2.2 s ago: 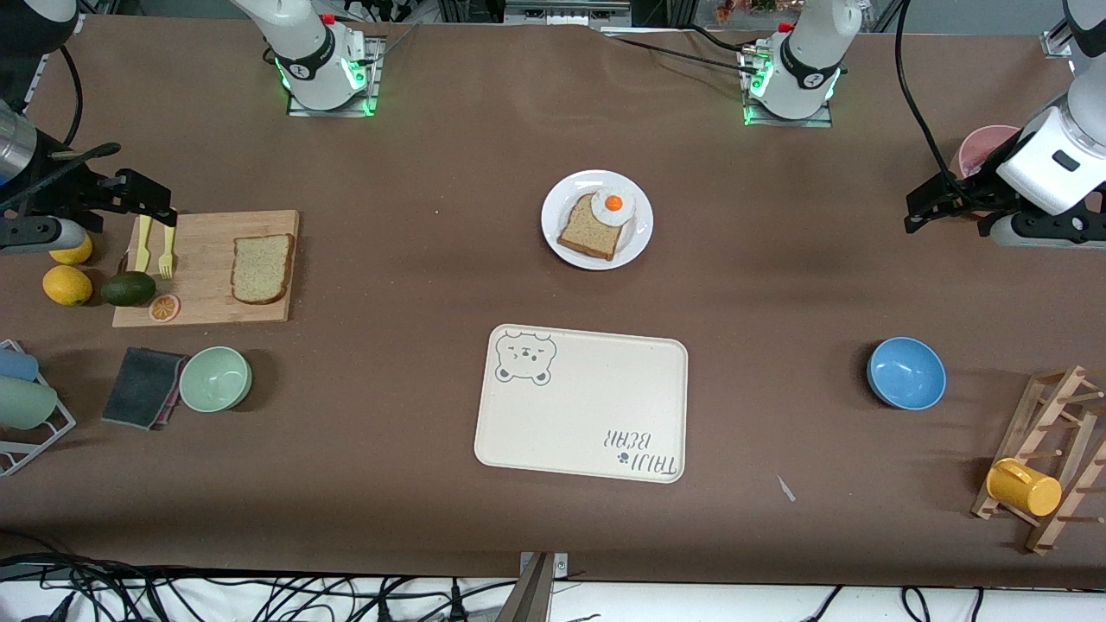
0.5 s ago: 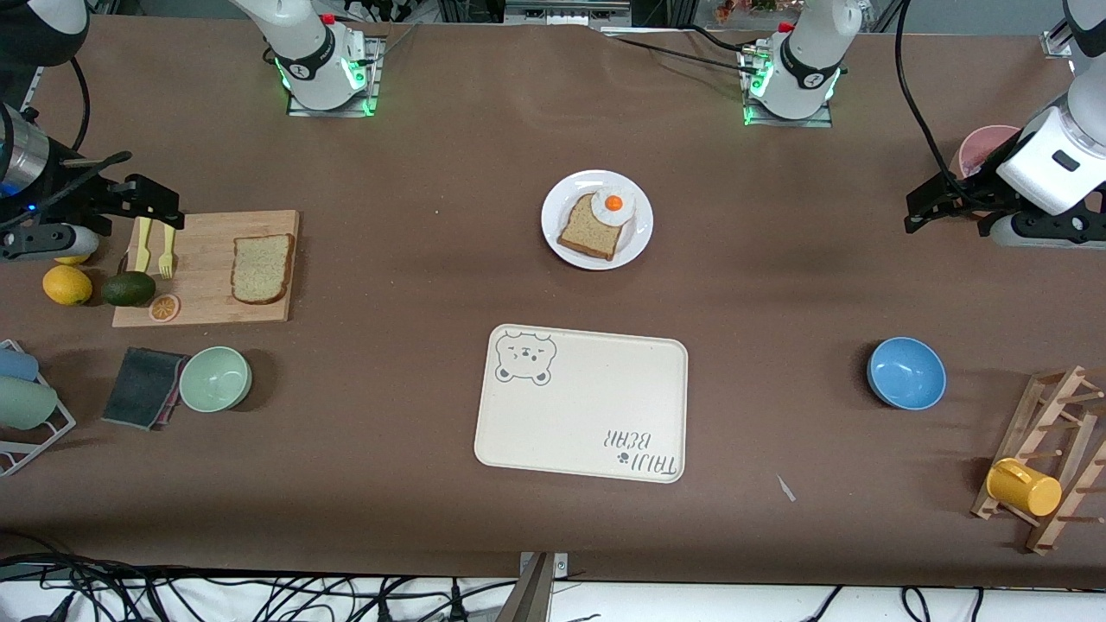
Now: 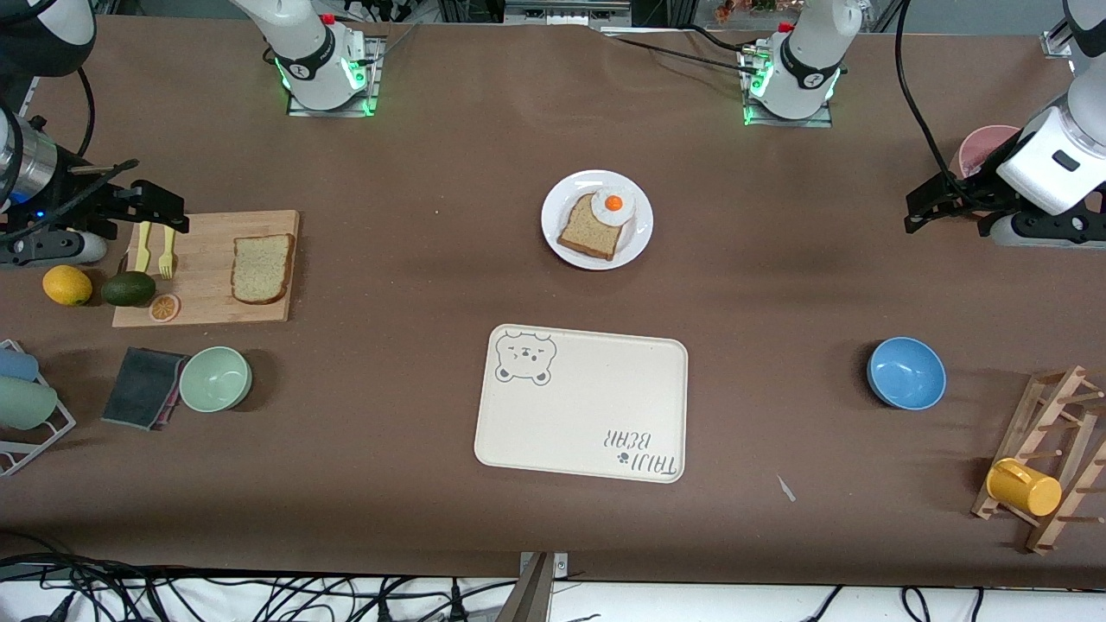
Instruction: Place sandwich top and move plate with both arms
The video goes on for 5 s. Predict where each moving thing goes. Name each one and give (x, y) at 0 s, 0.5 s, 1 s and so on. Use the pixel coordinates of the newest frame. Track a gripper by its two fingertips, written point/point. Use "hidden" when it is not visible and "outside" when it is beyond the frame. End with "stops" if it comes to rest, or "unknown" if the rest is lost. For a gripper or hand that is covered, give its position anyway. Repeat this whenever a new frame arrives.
plain bread slice (sandwich top): (261, 268) (261, 268) (261, 268) (261, 268) (261, 268) (261, 268) (261, 268) (261, 268) (261, 268) (261, 268) (333, 254)
robot's right gripper: (118, 233)/(184, 227) (134, 243)/(197, 237) (187, 272)/(240, 269) (241, 292)/(277, 291) (263, 287)/(296, 286) (273, 273)/(302, 272) (272, 269)/(295, 268) (273, 271)/(294, 270) (279, 271)/(283, 271) (277, 276)/(280, 276) (292, 284)/(295, 284)

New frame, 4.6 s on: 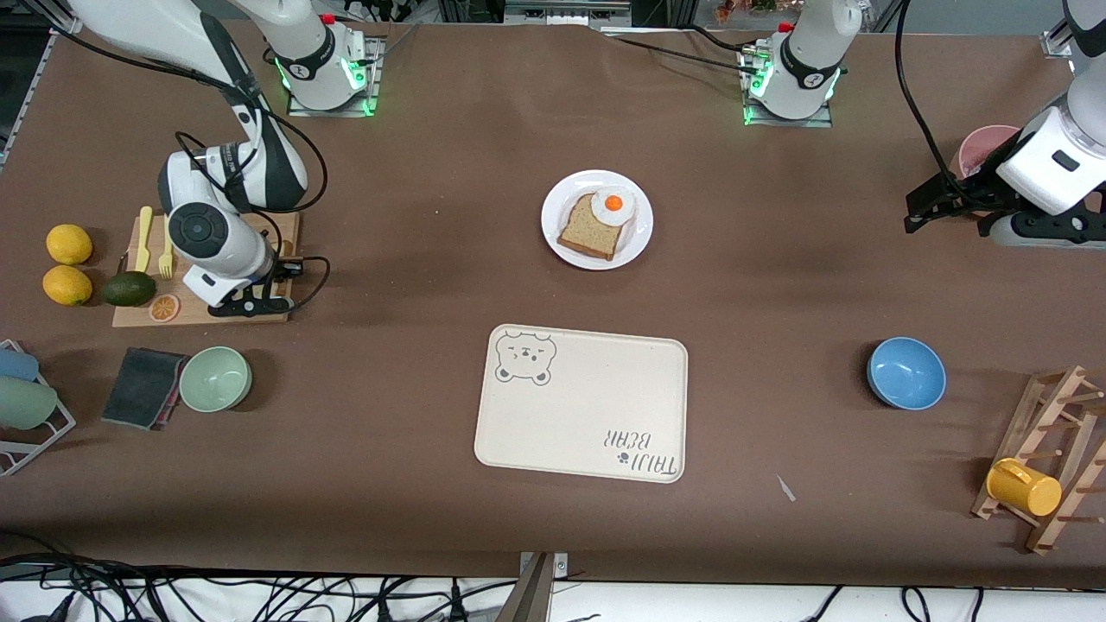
plain bread slice (sandwich top): (261, 268) (342, 253) (422, 238) (495, 216) (551, 204) (577, 211) (581, 215) (578, 218) stops
robot's right gripper: (275, 277)/(278, 277) (301, 282)/(303, 281) (436, 233)/(438, 233) (523, 192)/(526, 193) (575, 192)/(577, 192) (600, 196)/(602, 197) (585, 218)/(590, 220) (567, 227)/(600, 240) (546, 239)/(591, 259) (492, 277)/(542, 295) (421, 275)/(477, 286)

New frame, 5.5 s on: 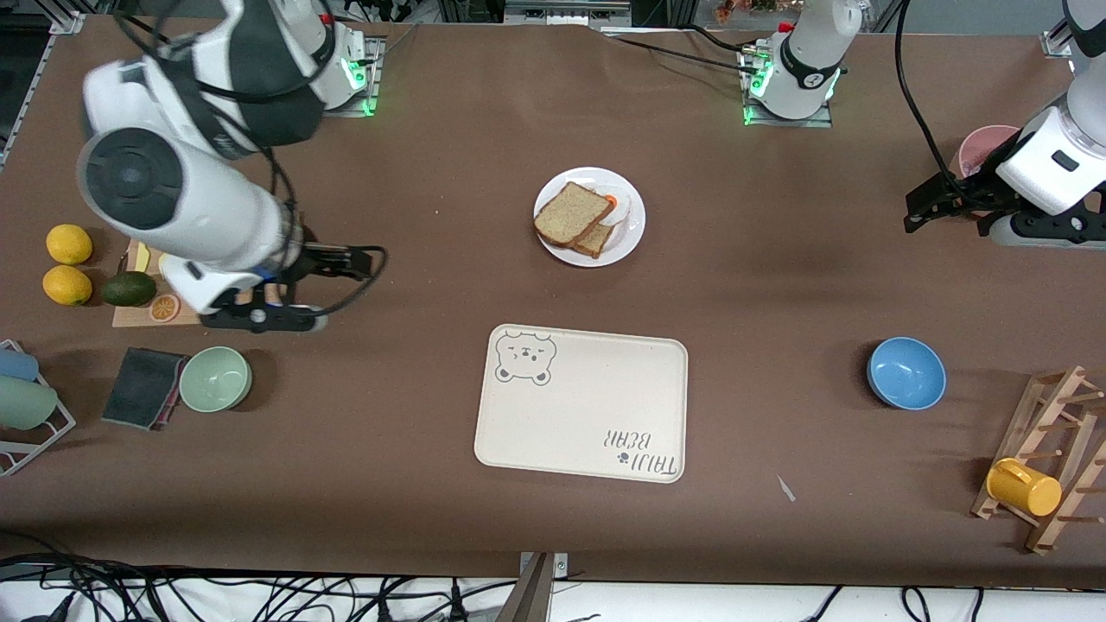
plain bread slice (sandwich top): (572, 213) (572, 213) (572, 213) (572, 213) (572, 213) (572, 213) (571, 213) (568, 214) (568, 222) (573, 252) (577, 328)
white round plate: (589, 216) (589, 216) (589, 216) (589, 216) (589, 216) (589, 216) (588, 215) (585, 215) (586, 219) (590, 247) (593, 321)
brown toast slice (sandwich base): (584, 226) (584, 226) (584, 226) (584, 226) (584, 226) (584, 226) (583, 226) (580, 225) (582, 231) (589, 262) (595, 338)
fried egg: (607, 204) (607, 204) (607, 204) (607, 204) (607, 204) (607, 204) (605, 203) (602, 203) (601, 203) (607, 229) (608, 299)
robot's left gripper: (909, 225)/(975, 228) (847, 220)/(906, 229) (747, 231)/(790, 245) (692, 246)/(718, 268) (655, 237)/(678, 258) (643, 231)/(660, 253) (618, 227)/(634, 245) (621, 234)/(623, 237) (619, 233)/(620, 234) (638, 255)/(638, 256) (643, 336)/(643, 337)
robot's right gripper: (292, 270)/(356, 273) (177, 247)/(243, 246) (119, 191)/(190, 191) (93, 186)/(163, 188) (82, 191)/(152, 196) (75, 195)/(145, 200) (61, 198)/(131, 204) stops

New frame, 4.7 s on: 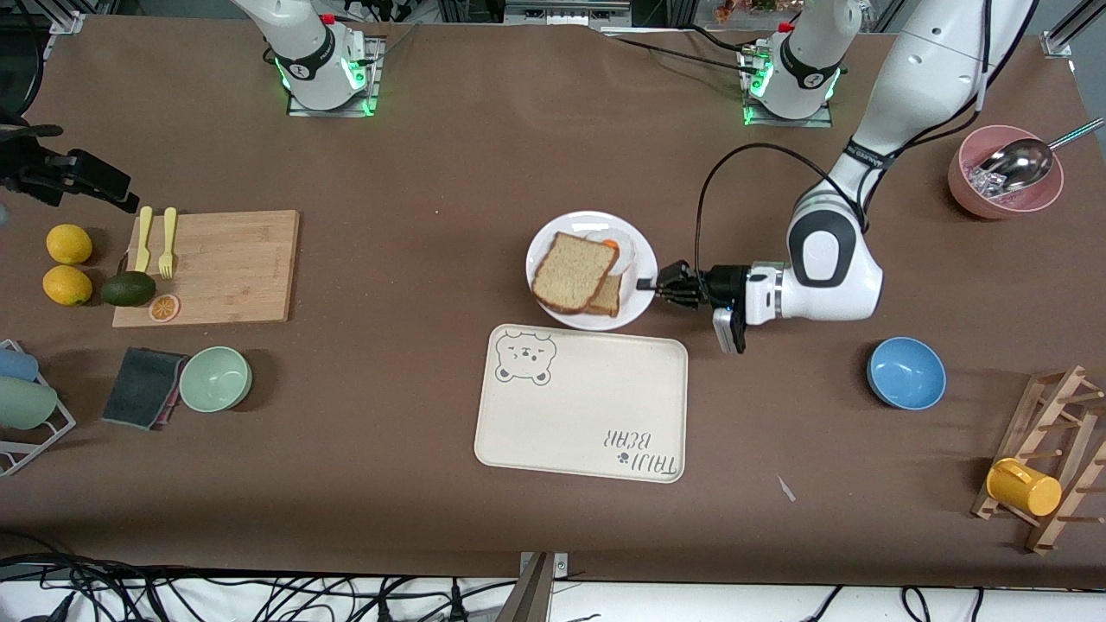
plain bread slice (sandwich top): (574, 273) (579, 366) (575, 389) (572, 406) stops
white round plate: (591, 270) (594, 357) (590, 378) (588, 394) stops
brown toast slice (sandwich base): (591, 285) (598, 374) (594, 395) (591, 409) stops
fried egg: (608, 251) (608, 333) (602, 354) (598, 370) stops
robot's left gripper: (638, 283)/(639, 284) (644, 364)/(644, 365) (636, 391)/(636, 391) (634, 393)/(640, 399) (664, 387)/(678, 403) (720, 363)/(741, 382) (790, 313)/(834, 330) (839, 253)/(905, 260) (880, 225)/(947, 226) (880, 226)/(946, 228) (875, 232)/(940, 233)
robot's right gripper: (63, 200)/(133, 206) (63, 200)/(133, 207) (63, 200)/(133, 207) (61, 200)/(131, 207) (61, 200)/(131, 207) (62, 201)/(132, 208) (63, 202)/(132, 209) (63, 202)/(133, 209) (59, 202)/(128, 210) (85, 204)/(155, 208) (94, 208)/(166, 202)

